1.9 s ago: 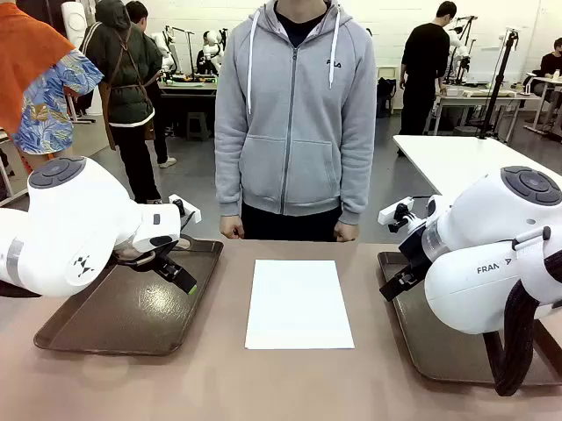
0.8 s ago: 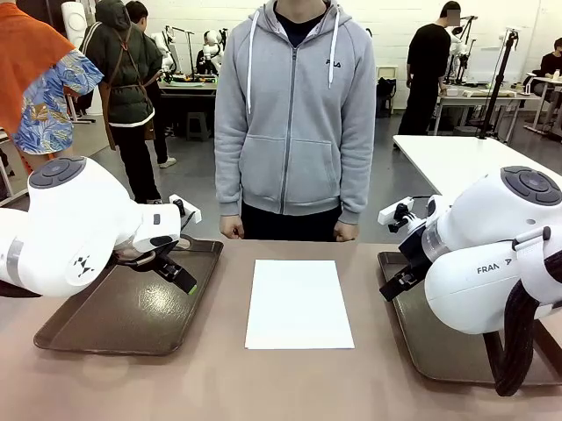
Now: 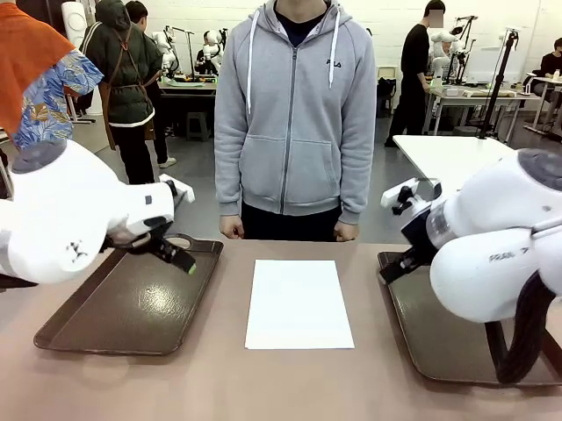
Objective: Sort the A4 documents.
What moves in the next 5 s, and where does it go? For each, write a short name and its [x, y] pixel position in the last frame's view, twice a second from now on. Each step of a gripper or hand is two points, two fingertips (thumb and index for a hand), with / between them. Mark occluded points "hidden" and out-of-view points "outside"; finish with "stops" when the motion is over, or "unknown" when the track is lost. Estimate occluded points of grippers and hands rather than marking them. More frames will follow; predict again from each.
hand on the left: [241, 236]/[235, 236] [242, 236]/[236, 236] [242, 236]/[236, 236] [242, 236]/[236, 236] [242, 236]/[236, 236] [242, 236]/[236, 236] [242, 236]/[236, 236] [241, 235]/[235, 236] [242, 208]/[237, 211] [252, 231]/[243, 233] [261, 254]/[250, 254]
hand on the right: [335, 237]/[341, 239] [335, 237]/[341, 239] [335, 237]/[341, 239] [335, 237]/[341, 239] [335, 237]/[341, 239] [335, 237]/[340, 239] [335, 237]/[340, 239] [334, 236]/[339, 239] [331, 213]/[337, 217] [327, 229]/[333, 235] [323, 245]/[329, 253]
robot's left gripper: [193, 268]/[163, 252] [179, 211]/[148, 201] [122, 174]/[97, 163] [92, 193]/[70, 184] [81, 188]/[62, 182] [77, 195]/[62, 190] stops
robot's right gripper: [414, 258]/[383, 277] [461, 209]/[428, 219] [513, 178]/[490, 188] [515, 182]/[496, 191] [509, 191]/[489, 201] [505, 196]/[486, 206] stops

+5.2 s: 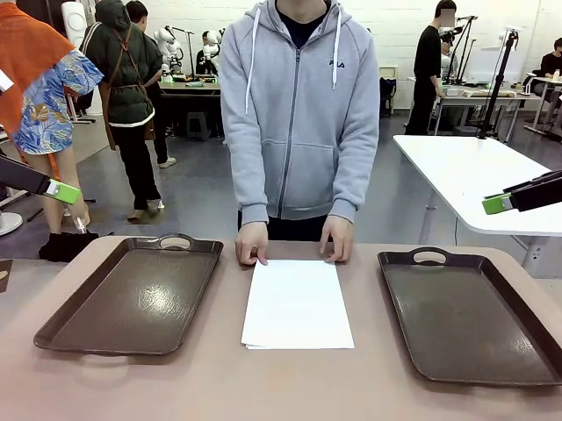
white A4 sheet: [296, 301] [287, 267] [279, 233] [289, 185] [301, 174] [299, 176] [299, 174] [299, 168] [299, 162] [299, 155] [304, 152]
hand on the left: [265, 263]/[252, 262] [256, 236]/[245, 236] [247, 208]/[239, 210] [249, 178]/[240, 181] [266, 170]/[256, 176] [265, 169]/[256, 176] [266, 166]/[256, 173] [267, 149]/[261, 151] [269, 127]/[269, 126] [271, 106]/[276, 100] [238, 83]/[237, 71]
hand on the right: [321, 252]/[328, 261] [329, 230]/[327, 246] [336, 208]/[326, 232] [341, 173]/[335, 198] [342, 172]/[332, 182] [337, 173]/[331, 182] [339, 172]/[331, 182] [340, 167]/[326, 178] [340, 161]/[320, 172] [340, 155]/[314, 167] [346, 152]/[319, 164]

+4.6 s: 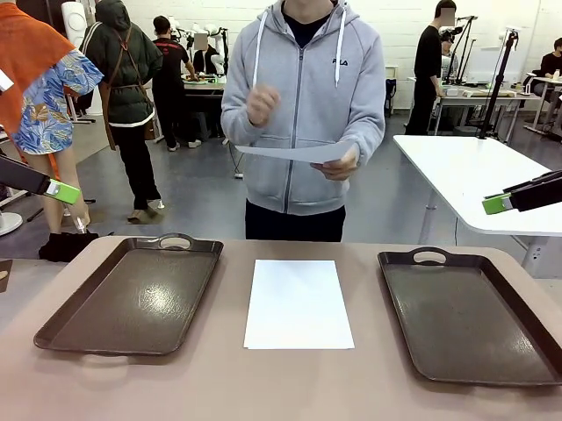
white A4 sheet: [299, 153] [306, 151] [310, 152] [309, 155] [311, 155] [313, 154] [310, 153] [309, 152] [306, 152] [302, 154] [299, 155]
hand on the left: [271, 102]/[278, 95] [230, 78]/[226, 65] [181, 184]/[163, 200] [173, 209]/[151, 232] [169, 212]/[147, 235] [164, 216]/[142, 240] [159, 218]/[138, 243] stops
hand on the right: [340, 153]/[313, 166] [347, 151]/[321, 164] [351, 152]/[324, 164] [353, 153]/[325, 165] [353, 153]/[326, 164] [351, 151]/[326, 163] [348, 150]/[323, 163] [346, 149]/[321, 161] [342, 150]/[319, 162] [337, 152]/[317, 164] [335, 154]/[316, 165]
robot's left gripper: [75, 197]/[61, 191] [75, 197]/[61, 191] [75, 197]/[61, 191] [75, 197]/[61, 191] [75, 197]/[61, 191] [75, 197]/[61, 191] [75, 197]/[61, 191] [99, 188]/[81, 197] [146, 154]/[124, 184] [190, 151]/[175, 189] [212, 128]/[202, 168]

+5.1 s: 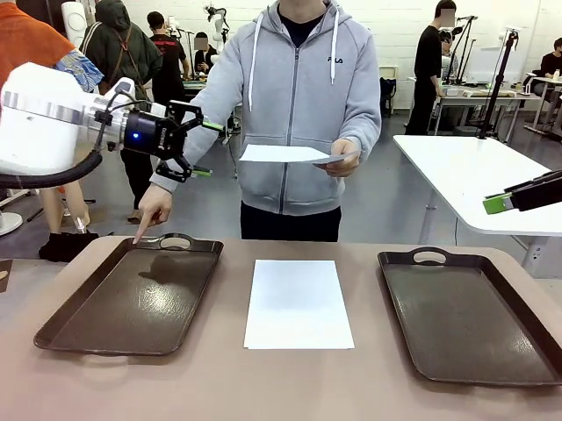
white A4 sheet: [299, 155] [297, 155] [296, 155] [294, 156] [293, 156] [293, 156] [293, 155] [294, 156] [295, 158] [295, 164] [278, 174]
hand on the right: [335, 154]/[315, 165] [333, 154]/[315, 164] [333, 154]/[314, 164] [332, 155]/[314, 165] [332, 155]/[313, 165] [331, 156]/[315, 165] [331, 157]/[316, 164] [331, 158]/[323, 166] [333, 158]/[330, 167] [335, 164]/[336, 171] [338, 195]/[346, 204]
robot's left gripper: [218, 127]/[209, 168] [241, 124]/[233, 165] [253, 122]/[249, 165] [260, 126]/[257, 169] [266, 136]/[264, 161] [267, 144]/[267, 147] stops

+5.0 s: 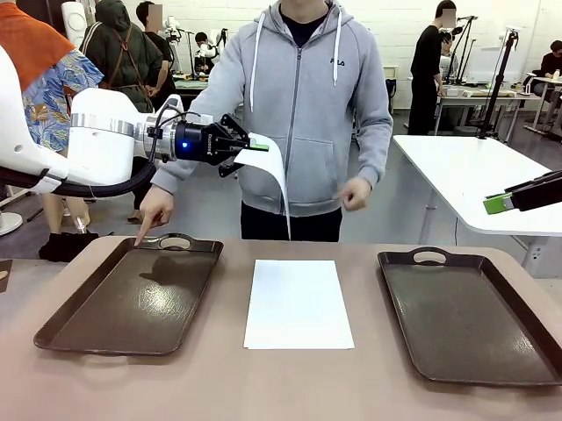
white A4 sheet: [278, 174] [253, 175] [207, 215] [182, 266] [175, 267] [169, 266] [158, 263] [151, 270] [159, 271] [159, 278] [149, 286]
hand on the right: [338, 195]/[346, 204] [343, 222]/[348, 227] [344, 231]/[350, 236] stops
robot's left gripper: [267, 146]/[267, 146] [243, 140]/[243, 140] [196, 178]/[196, 179] [179, 233]/[179, 233] [166, 237]/[166, 238] [166, 238]/[166, 238] [151, 234]/[151, 234] [149, 244]/[149, 245] [147, 242]/[146, 242] [147, 255]/[147, 255] [131, 266]/[131, 266]

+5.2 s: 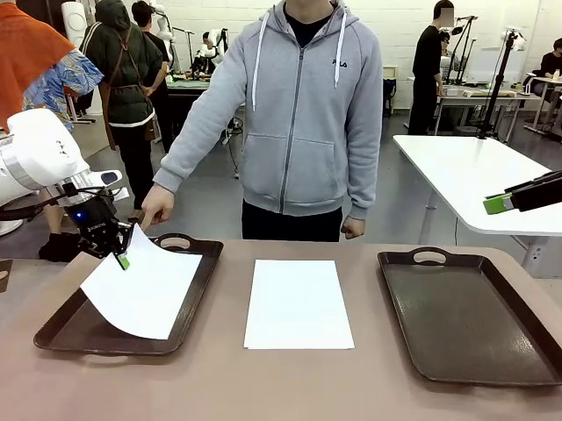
hand on the left: [158, 218]/[136, 242] [160, 216]/[138, 240] [163, 214]/[142, 237] [166, 212]/[147, 233] [178, 208]/[164, 223] [208, 209]/[200, 213] [231, 223]/[224, 226] [244, 231]/[238, 234] stops
robot's left gripper: [127, 267]/[127, 267] [130, 272]/[130, 272] [136, 271]/[136, 271] [143, 270]/[130, 275] [144, 270]/[122, 277] [145, 264]/[110, 275] [138, 258]/[101, 268] [142, 252]/[105, 264] [140, 253]/[104, 264] [140, 253]/[104, 264] [153, 223]/[117, 233]

